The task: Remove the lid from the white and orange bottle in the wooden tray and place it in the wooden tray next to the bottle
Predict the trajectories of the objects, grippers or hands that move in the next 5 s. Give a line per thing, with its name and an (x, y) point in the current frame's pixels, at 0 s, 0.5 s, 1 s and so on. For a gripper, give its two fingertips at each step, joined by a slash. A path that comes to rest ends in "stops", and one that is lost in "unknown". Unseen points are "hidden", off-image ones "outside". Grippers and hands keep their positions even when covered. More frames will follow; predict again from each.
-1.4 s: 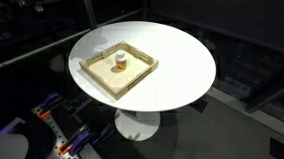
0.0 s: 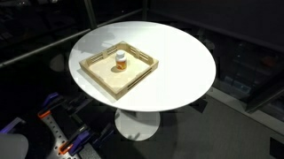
gripper: (57, 12)/(41, 11) (82, 17)/(69, 15) (102, 29)/(92, 25) (110, 35)/(101, 29) (116, 39)/(109, 32) (122, 51)/(116, 44) (124, 58)/(118, 51) (123, 56)/(117, 48) (124, 57)/(118, 49) (124, 57)/(119, 52) (124, 57)/(120, 52)

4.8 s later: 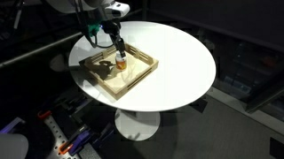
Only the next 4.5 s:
white bottle lid: (120, 53) (121, 52) (121, 50) (121, 49) (114, 52) (107, 55) (105, 59) (107, 63) (109, 66) (111, 69)
gripper: (124, 57)/(120, 52) (124, 56)/(121, 52) (124, 55)/(121, 51) (125, 51)/(122, 48) (118, 47)/(115, 44) (109, 53)/(106, 50) (108, 64)/(104, 60) (112, 67)/(108, 63) (113, 66)/(108, 62) (107, 59)/(99, 51)

